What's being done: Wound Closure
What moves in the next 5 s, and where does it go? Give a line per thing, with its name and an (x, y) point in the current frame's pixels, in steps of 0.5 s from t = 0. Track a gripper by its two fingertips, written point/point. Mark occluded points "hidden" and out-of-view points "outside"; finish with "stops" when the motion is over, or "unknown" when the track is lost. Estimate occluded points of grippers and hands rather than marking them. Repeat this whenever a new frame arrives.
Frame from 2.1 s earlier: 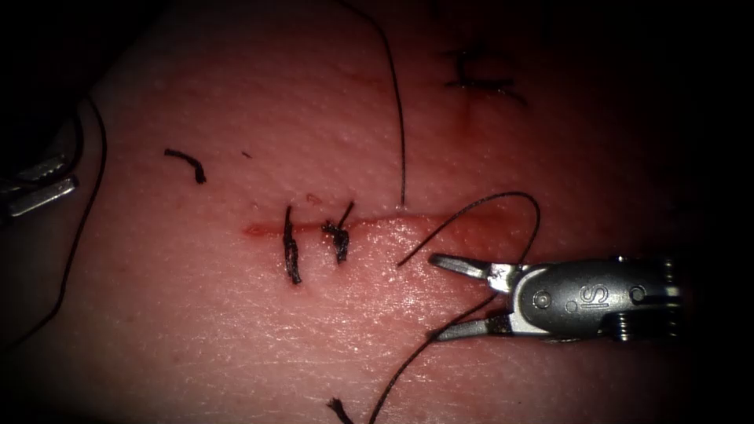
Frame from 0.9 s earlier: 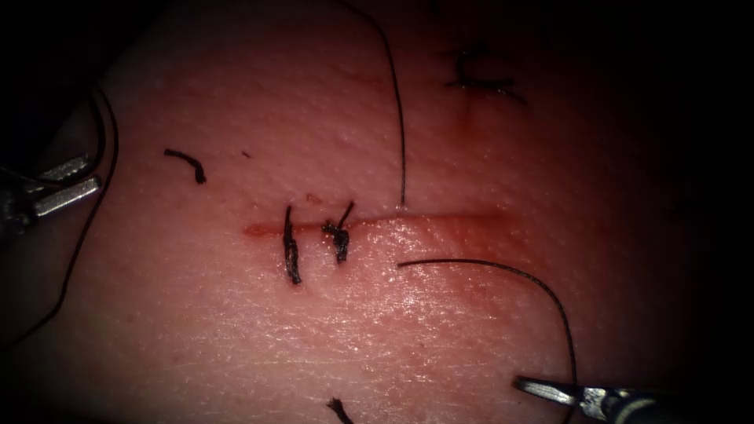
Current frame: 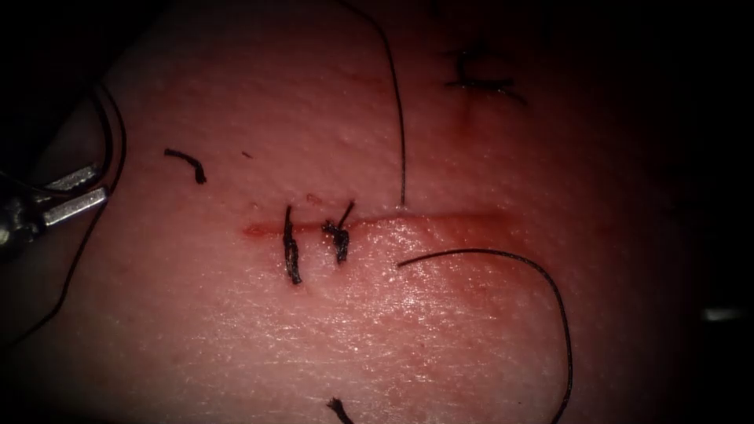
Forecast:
black suture thread: (424, 256) (424, 256) (424, 256) (424, 256) (424, 256) (424, 256) (408, 273) (397, 284) stops
left gripper: (94, 171)/(105, 193) (91, 172)/(101, 194) (87, 177)/(98, 199) (81, 179)/(93, 201) (80, 175)/(92, 197) (79, 175)/(91, 197) (82, 179)/(94, 200) stops
right gripper: (710, 241)/(702, 314) (587, 134)/(586, 211) (508, 147)/(506, 223) (437, 193)/(434, 267) (422, 211)/(418, 286) (401, 244)/(399, 279) (396, 305)/(396, 325) (386, 373)/(386, 382) (376, 420)/(376, 422) outside outside

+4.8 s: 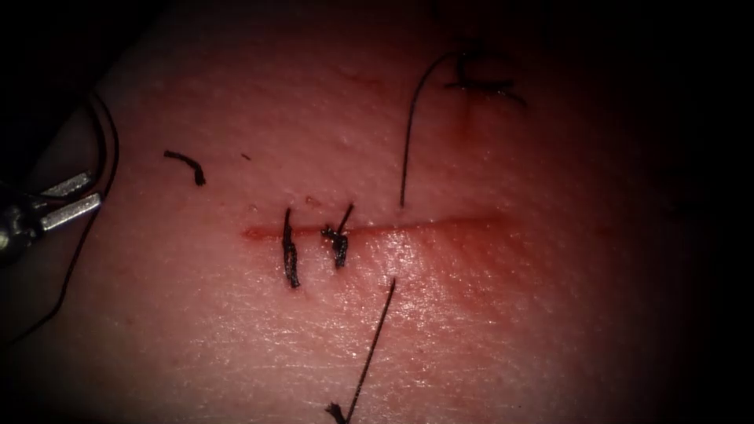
right gripper: outside outside outside outside (547, 263)/(544, 344) (465, 232)/(462, 307) (405, 232)/(401, 294) (391, 281)/(390, 302) (381, 339)/(381, 351) (346, 392)/(347, 405) (392, 391)/(386, 421)

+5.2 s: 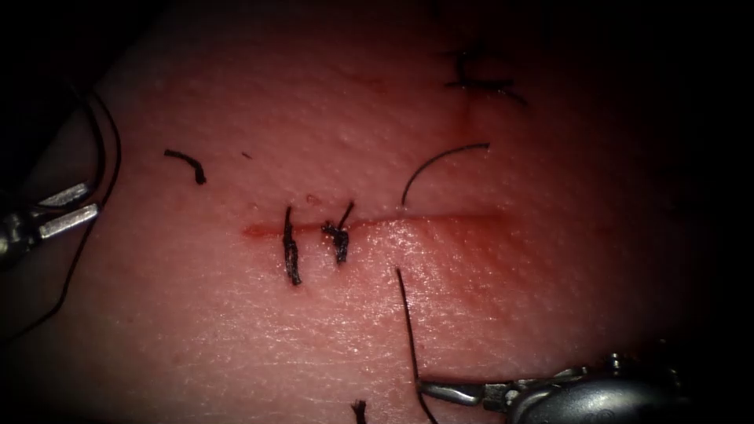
black suture thread: (402, 286) (404, 286) (405, 286) (405, 286) (418, 281) (422, 289) (423, 279) stops
short black thread scrap: (359, 412) (337, 418) stops
left gripper: (86, 188)/(97, 210) (92, 194)/(103, 216) (95, 198)/(106, 219) (95, 203)/(106, 224) (92, 199)/(102, 220) (95, 194)/(105, 216) (94, 199)/(104, 220) (95, 203)/(104, 224) (92, 205)/(102, 226) (93, 203)/(103, 224) (98, 198)/(110, 218)
right gripper: (418, 385)/(410, 422) (569, 288)/(553, 368) (502, 235)/(486, 283) (419, 219)/(416, 227) (395, 252)/(390, 260) (405, 264)/(402, 272) (433, 215)/(417, 237) (451, 160)/(419, 198) (435, 145)/(407, 171) (417, 154)/(412, 162) (432, 114)/(429, 125)

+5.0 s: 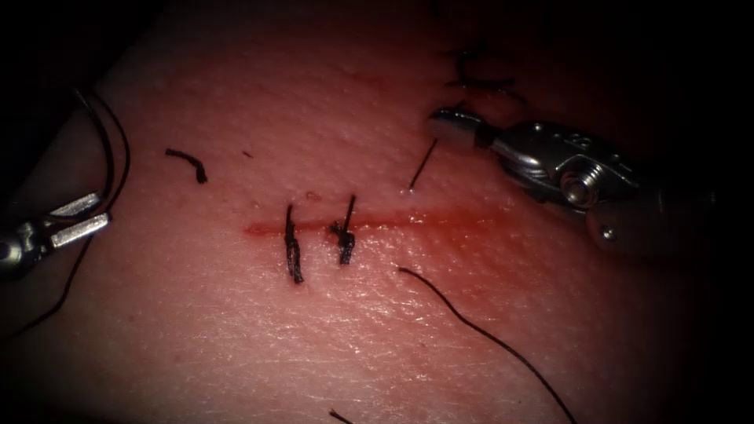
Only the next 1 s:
right gripper: (432, 114)/(429, 125) (425, 100)/(421, 112) (419, 88)/(414, 99)

